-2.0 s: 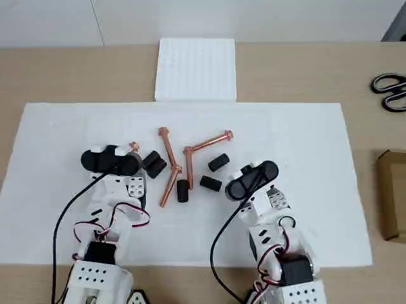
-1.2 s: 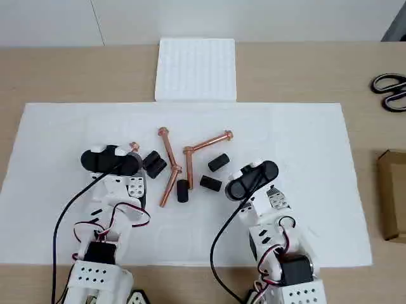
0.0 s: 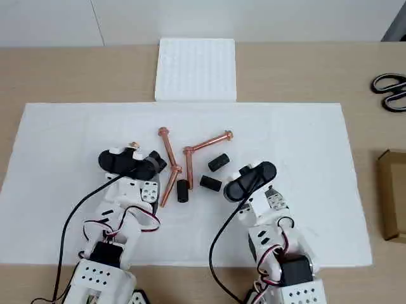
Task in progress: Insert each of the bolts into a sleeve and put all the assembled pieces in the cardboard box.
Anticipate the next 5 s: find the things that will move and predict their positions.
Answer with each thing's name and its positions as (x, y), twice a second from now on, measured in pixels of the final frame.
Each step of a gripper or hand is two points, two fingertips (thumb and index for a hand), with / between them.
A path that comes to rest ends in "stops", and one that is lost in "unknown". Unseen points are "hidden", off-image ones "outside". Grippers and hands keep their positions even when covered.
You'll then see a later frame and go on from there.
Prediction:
black sleeve: (219, 162) (219, 162) (219, 162) (219, 162) (219, 162) (219, 162) (219, 162) (220, 162) (224, 162) (245, 144) hidden
left gripper: (143, 167)/(148, 167) (119, 155)/(123, 156) (113, 159)/(117, 160) (112, 167)/(117, 168) stops
right gripper: (240, 182)/(244, 180) (244, 178)/(248, 176) (236, 162)/(241, 161) (224, 143)/(230, 144) (216, 150)/(232, 160) (213, 153)/(228, 166) (212, 153)/(226, 168) (212, 156)/(224, 170) (220, 156)/(228, 169) (241, 138)/(249, 149) (217, 143)/(228, 141)

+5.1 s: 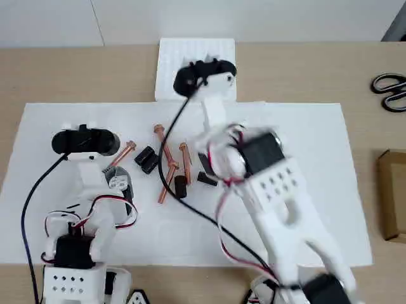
copper bolt: (164, 144) (164, 144) (164, 144) (164, 144) (164, 144) (164, 144) (164, 144) (167, 143) (171, 143) (172, 140) (172, 125)
left gripper: (112, 167)/(116, 168) (124, 148)/(130, 149) (137, 130)/(144, 130) (143, 125)/(154, 125) (145, 130)/(162, 128) (147, 135)/(170, 131) (150, 138)/(172, 134) (157, 137)/(173, 134) (164, 134)/(173, 132) (165, 131)/(174, 129) (165, 116)/(174, 114)
right gripper: (209, 145)/(222, 141) (227, 147)/(240, 143) (244, 149)/(258, 146) (250, 151)/(265, 148) (250, 153)/(265, 150) stops

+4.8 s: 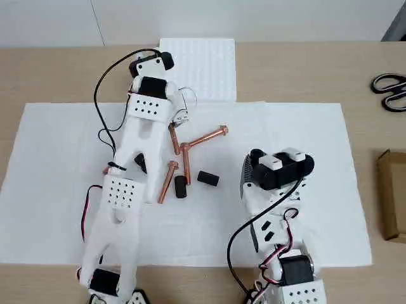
black sleeve: (258, 158) (258, 158) (241, 151) (225, 147) (213, 147) (211, 150) stops
copper bolt: (174, 136) (169, 109) (162, 118) (155, 125) (159, 126) (185, 122) (204, 118) (205, 123) (209, 131) (214, 140) (212, 148)
left gripper: (167, 127)/(176, 125) (162, 99)/(172, 98) (153, 100)/(166, 99) (143, 104)/(158, 104) (146, 109)/(163, 111) (173, 104)/(193, 108) (192, 100)/(212, 104) (194, 106)/(213, 110) (197, 117)/(223, 126) (173, 119)/(206, 131) (105, 101)/(131, 104)
right gripper: (250, 156)/(265, 153) (250, 156)/(265, 153) (233, 150)/(248, 144) (216, 146)/(232, 138) (205, 148)/(221, 138) (203, 151)/(218, 141) stops

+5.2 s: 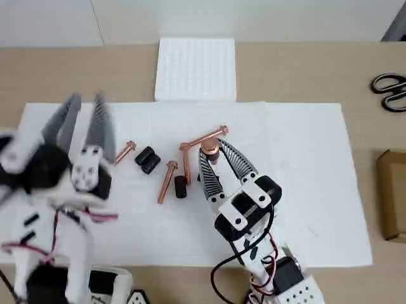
black sleeve: (211, 153) (288, 141) (317, 138) (304, 138) (292, 141) (279, 143) (275, 145) (274, 145) (273, 140) (277, 133) (266, 133)
copper bolt: (211, 151) (289, 137) (318, 134) (305, 135) (292, 138) (280, 140) (276, 143) (274, 142) (273, 138) (278, 130) (267, 130)
cardboard box: (395, 196) (395, 196) (395, 196) (395, 196) (395, 196) (395, 196) (395, 196) (395, 196) (395, 196) hidden (242, 74)
left gripper: (78, 94)/(100, 92) (86, 127)/(91, 127) (105, 134)/(110, 134) (114, 144)/(119, 145) (113, 158)/(118, 159) (112, 173)/(117, 173) stops
right gripper: (202, 151)/(219, 141) (280, 135)/(298, 134) (307, 131)/(326, 134) (295, 132)/(313, 134) (282, 135)/(301, 136) (270, 137)/(288, 137) (266, 138)/(285, 137) (266, 138)/(284, 135) (265, 134)/(283, 131) (268, 127)/(287, 123) (258, 127)/(277, 123)

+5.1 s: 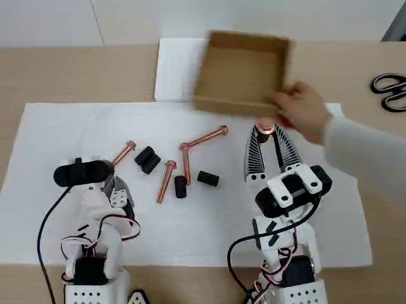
black sleeve: (263, 134) (263, 134) (261, 135) (255, 137) (246, 143) (253, 153) (260, 163) (275, 168) hidden hidden hidden
copper bolt: (264, 130) (264, 131) (262, 131) (256, 134) (246, 140) (253, 150) (260, 160) (275, 165) hidden (255, 111) (242, 100)
cardboard box: (242, 74) (195, 59) stops
left gripper: (112, 175)/(117, 176) (112, 175)/(117, 176) (112, 175)/(117, 176) (112, 175)/(117, 176) (112, 175)/(117, 176) (112, 175)/(117, 176) (112, 175)/(117, 176) (107, 168)/(111, 169) (97, 152)/(102, 152) (96, 146)/(101, 146) (97, 145)/(102, 145)
right gripper: (255, 128)/(274, 123) (255, 128)/(274, 123) (252, 129)/(271, 124) (246, 132)/(265, 127) (238, 139)/(255, 132) (245, 149)/(262, 144) (252, 159)/(269, 155) (267, 164)/(283, 161) (277, 153)/(293, 149) (260, 129)/(274, 124) (235, 104)/(249, 98)
hand on the right: (276, 97)/(287, 91) (385, 100)/(388, 86) outside outside outside outside outside outside outside outside outside

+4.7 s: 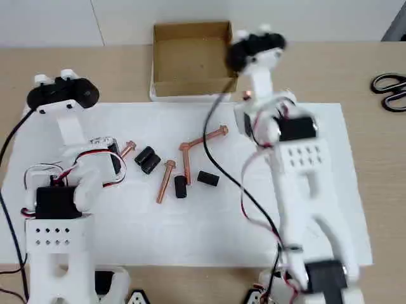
copper bolt: (255, 111) (233, 91) (219, 63) hidden hidden hidden hidden (220, 60) stops
left gripper: (97, 145)/(102, 145) (97, 145)/(102, 145) (97, 145)/(102, 145) (97, 145)/(102, 145) (97, 145)/(102, 145) (97, 145)/(102, 145) (97, 146)/(102, 146) (100, 154)/(105, 154) (105, 155)/(110, 157) (106, 149)/(117, 154) (105, 142)/(122, 153)
right gripper: (248, 117)/(262, 111) (227, 95)/(240, 88) (212, 68)/(225, 61) (211, 67)/(223, 60) (208, 66)/(222, 57) (206, 58)/(224, 40) (212, 40)/(232, 19) (245, 36)/(271, 16) (282, 89)/(307, 78) (258, 144)/(277, 138) (208, 174)/(223, 168)

